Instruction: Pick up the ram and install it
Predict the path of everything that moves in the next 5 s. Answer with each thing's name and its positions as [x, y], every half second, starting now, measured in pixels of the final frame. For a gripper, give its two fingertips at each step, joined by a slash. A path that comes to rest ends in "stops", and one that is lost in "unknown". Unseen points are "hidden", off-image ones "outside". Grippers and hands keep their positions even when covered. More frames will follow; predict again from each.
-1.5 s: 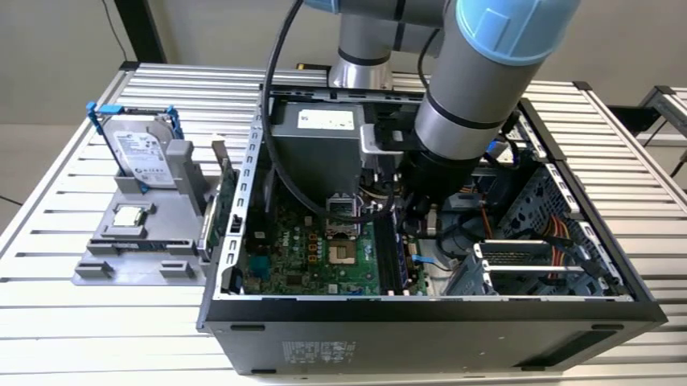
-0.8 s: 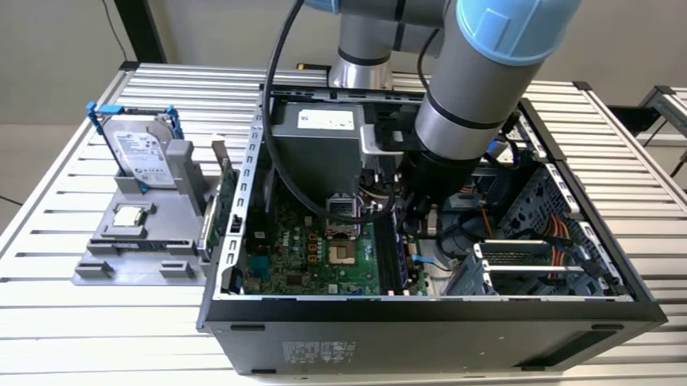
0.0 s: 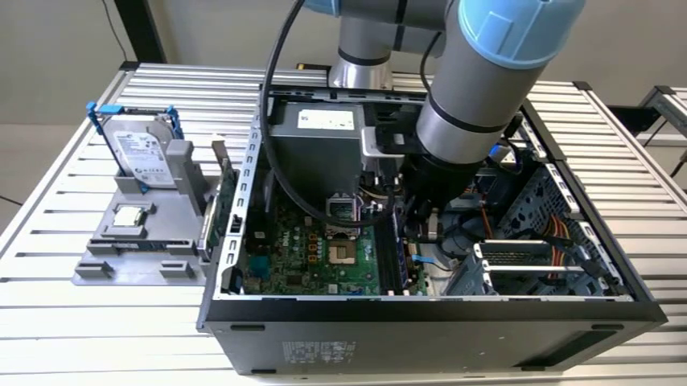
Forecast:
gripper: [405, 233]/[405, 233] [405, 235]/[405, 235] [404, 237]/[404, 237] [403, 240]/[403, 240] [402, 244]/[402, 244] [401, 246]/[401, 246] [404, 239]/[404, 239] [407, 230]/[407, 230] [410, 223]/[410, 223] [412, 217]/[412, 217] [414, 211]/[414, 211]

